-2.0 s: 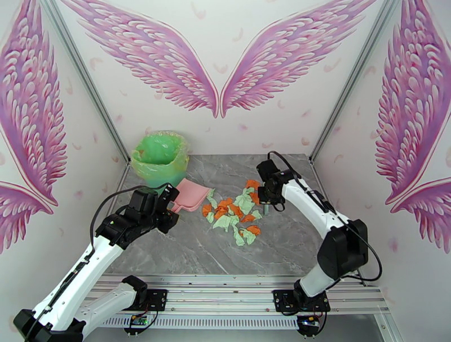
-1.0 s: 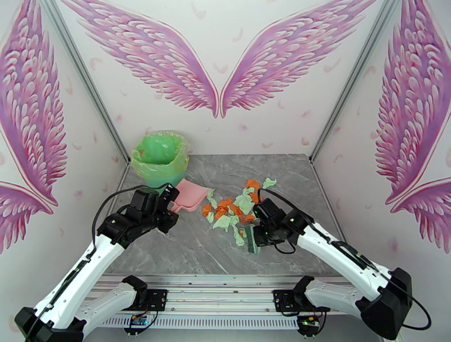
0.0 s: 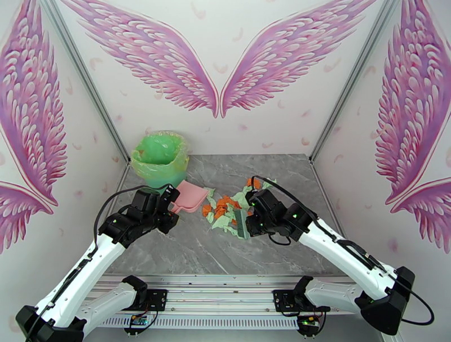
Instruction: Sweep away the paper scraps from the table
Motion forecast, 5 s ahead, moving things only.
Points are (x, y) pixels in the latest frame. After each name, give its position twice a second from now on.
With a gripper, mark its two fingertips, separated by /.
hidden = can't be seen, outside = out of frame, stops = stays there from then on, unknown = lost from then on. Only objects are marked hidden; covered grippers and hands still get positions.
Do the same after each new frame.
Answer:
pink dustpan: (187, 197) (203, 214) (215, 240) (215, 247) (217, 249) (219, 247) (222, 244) (224, 240) (227, 235) (228, 231) (228, 229)
green hand brush: (245, 224) (254, 215) (264, 179) (257, 172) (254, 170) (253, 174) (247, 186) (243, 198) (239, 209) (237, 217) (239, 218)
orange and green paper scraps: (233, 208) (233, 208) (233, 208) (233, 208) (233, 208) (233, 208) (233, 209) (229, 212) (225, 216) stops
left gripper: (173, 208)/(178, 212) (187, 222)/(191, 227) (201, 245)/(204, 250) (204, 250)/(207, 255) (206, 252)/(209, 257) (208, 250)/(210, 255) (209, 248)/(212, 252) (212, 243)/(215, 248) (215, 239)/(218, 244) (216, 236)/(220, 241) (216, 235)/(220, 240)
right gripper: (248, 221)/(249, 227) (254, 213)/(256, 220) (262, 174)/(266, 179) (255, 168)/(259, 173) (252, 167)/(257, 171) (250, 171)/(255, 176) (244, 184)/(249, 188) (239, 195)/(244, 199) (234, 206)/(239, 210) (232, 213)/(236, 217) (233, 213)/(237, 217)

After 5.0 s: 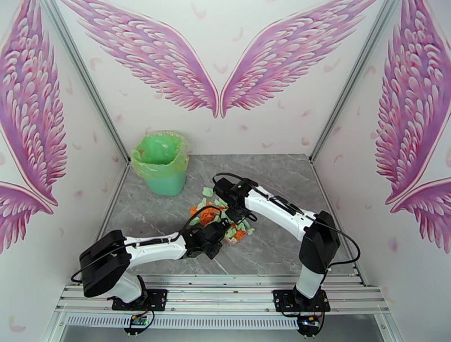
pink dustpan: (228, 229) (230, 224) (232, 218) (233, 214) (233, 213) (232, 211) (233, 203) (224, 191) (195, 169) (170, 155) (157, 150)
green hand brush: (239, 218) (243, 208) (247, 205) (249, 209) (253, 209) (258, 211) (269, 213) (275, 214) (268, 213) (261, 212) (257, 214)
orange and green paper scraps: (222, 217) (222, 215) (222, 213) (223, 212) (223, 211) (224, 210) (226, 205) (223, 199) (209, 191) (201, 188) (201, 191)
left gripper: (216, 235)/(220, 240) (218, 231)/(222, 236) (220, 227)/(224, 231) (221, 224)/(225, 228) (221, 223)/(225, 227) (220, 221)/(224, 225) (218, 214)/(222, 218) (207, 202)/(212, 206) (179, 181)/(184, 185) (156, 165)/(162, 169) (146, 159)/(151, 162)
right gripper: (233, 213)/(237, 217) (240, 206)/(245, 211) (246, 202)/(251, 208) (249, 205)/(253, 211) (253, 206)/(257, 212) (258, 211)/(262, 216) (269, 216)/(273, 222) (276, 219)/(278, 225) (268, 217)/(271, 224) (262, 216)/(265, 223) (259, 218)/(262, 225)

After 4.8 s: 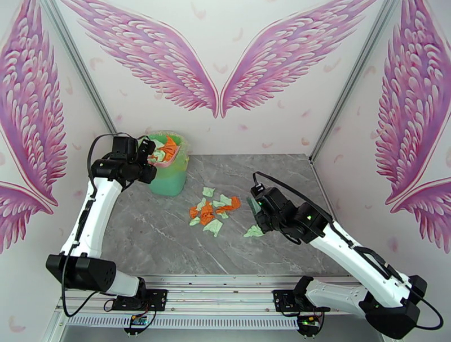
pink dustpan: (161, 152) (152, 148) (151, 148) (150, 149) (149, 148) (148, 141) (161, 168) (170, 188) (171, 194) stops
green hand brush: (257, 212) (256, 218) (254, 221) (252, 222) (250, 223) (245, 221) (218, 211) (196, 206) (191, 209) (202, 211) (205, 200)
orange and green paper scraps: (201, 191) (201, 191) (213, 207) (218, 213) (218, 213) (218, 213) (218, 213) (218, 213) (220, 213) (226, 214) (230, 214)
left gripper: (148, 161)/(154, 165) (142, 155)/(148, 158) (145, 154)/(150, 157) (150, 155)/(155, 159) (151, 156)/(155, 160) (138, 155)/(144, 158) (146, 182)/(152, 186) (152, 203)/(158, 207) (154, 209)/(159, 212) stops
right gripper: (259, 216)/(262, 222) (259, 222)/(262, 228) (258, 224)/(261, 230) (256, 225)/(259, 231) (254, 225)/(257, 232) (249, 222)/(252, 229) (224, 208)/(225, 215) (203, 199)/(203, 206) (198, 202)/(198, 208) (210, 204)/(210, 210) (212, 193)/(211, 199)

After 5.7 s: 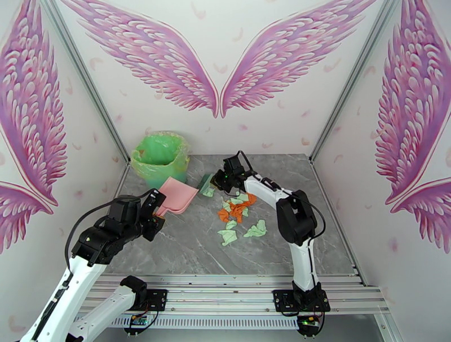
pink dustpan: (175, 196) (179, 200) (186, 207) (193, 212) (197, 216) (199, 217) (199, 221) (198, 228) (197, 235) (200, 236) (205, 234)
green hand brush: (209, 184) (216, 194) (231, 203) (241, 222) (245, 237) (240, 230) (242, 219) (256, 202) (268, 187) (268, 187) (261, 195)
left gripper: (157, 210)/(163, 214) (162, 213)/(167, 217) (170, 217)/(174, 221) (176, 221)/(180, 225) (180, 223)/(184, 228) (182, 223)/(186, 228) (183, 225)/(187, 230) (183, 230)/(187, 235) (184, 234)/(186, 239) (187, 233)/(189, 238) (192, 232)/(195, 237)
right gripper: (215, 177)/(213, 183) (224, 189)/(222, 195) (239, 199)/(236, 204) (249, 219)/(248, 225) (255, 234)/(255, 241) (249, 227)/(249, 233) (248, 215)/(249, 221) (258, 196)/(259, 202) (265, 181)/(267, 187) (261, 181)/(265, 186) (254, 189)/(258, 193)

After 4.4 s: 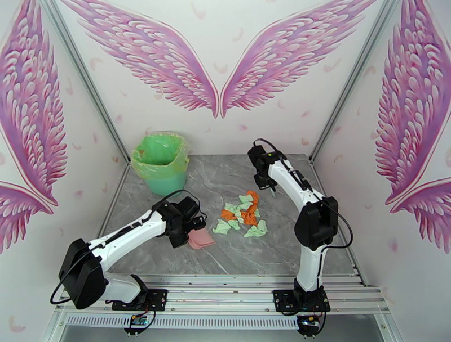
pink dustpan: (199, 236) (204, 234) (210, 233) (216, 231) (222, 228) (227, 226) (228, 224) (228, 224) (228, 223) (228, 220) (221, 200)
green hand brush: (268, 186) (264, 193) (250, 205) (245, 208) (240, 211) (238, 211) (245, 200) (238, 195) (236, 195) (254, 189) (272, 202)
orange and green paper scraps: (242, 216) (242, 216) (240, 220) (239, 223) (238, 225) (238, 227) (238, 224) (237, 224) (236, 223) (236, 221) (230, 207)
left gripper: (186, 234)/(188, 239) (191, 232)/(194, 237) (197, 232)/(199, 236) (202, 230)/(204, 235) (207, 229)/(209, 234) (211, 228)/(214, 233) (211, 226)/(214, 231) (211, 226)/(214, 231) (211, 225)/(214, 230) (211, 223)/(214, 228) (203, 207)/(207, 211)
right gripper: (261, 180)/(266, 185) (257, 186)/(261, 191) (242, 200)/(247, 204) (237, 203)/(242, 207) (233, 205)/(238, 210) (232, 205)/(237, 210) (242, 196)/(246, 202) (239, 193)/(242, 199) (239, 192)/(241, 198) (257, 191)/(258, 198) (274, 207)/(275, 214)

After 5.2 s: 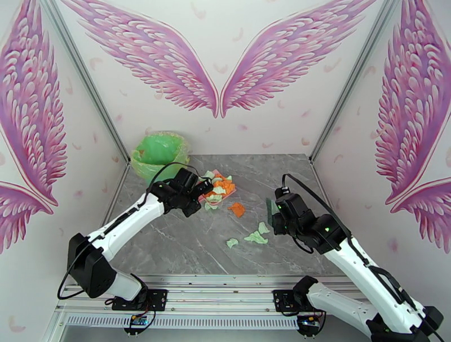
pink dustpan: (216, 188) (191, 156) (170, 146) (154, 138) (153, 143) (145, 140) (140, 134) (156, 141) (178, 153) (195, 210) (195, 225)
green hand brush: (274, 215) (268, 219) (265, 221) (261, 223) (260, 223) (260, 224) (257, 224) (257, 224) (257, 225) (257, 220) (245, 208)
orange and green paper scraps: (225, 199) (207, 177) (201, 177) (197, 178) (208, 190) (239, 223) stops
left gripper: (198, 197)/(202, 201) (173, 169)/(178, 172) (156, 158)/(161, 161) (143, 149)/(149, 152) (151, 149)/(155, 154) (147, 150)/(151, 154) (135, 146)/(140, 149) (145, 156)/(150, 159) (161, 170)/(166, 173) (180, 215)/(184, 219) (182, 227)/(185, 231)
right gripper: (275, 220)/(276, 226) (271, 222)/(272, 228) (267, 223)/(269, 229) (265, 224)/(266, 230) (264, 225)/(266, 232) (264, 227)/(265, 233) (262, 227)/(264, 233) (262, 227)/(264, 233) (262, 227)/(264, 234) (262, 223)/(264, 229) (250, 208)/(251, 215)

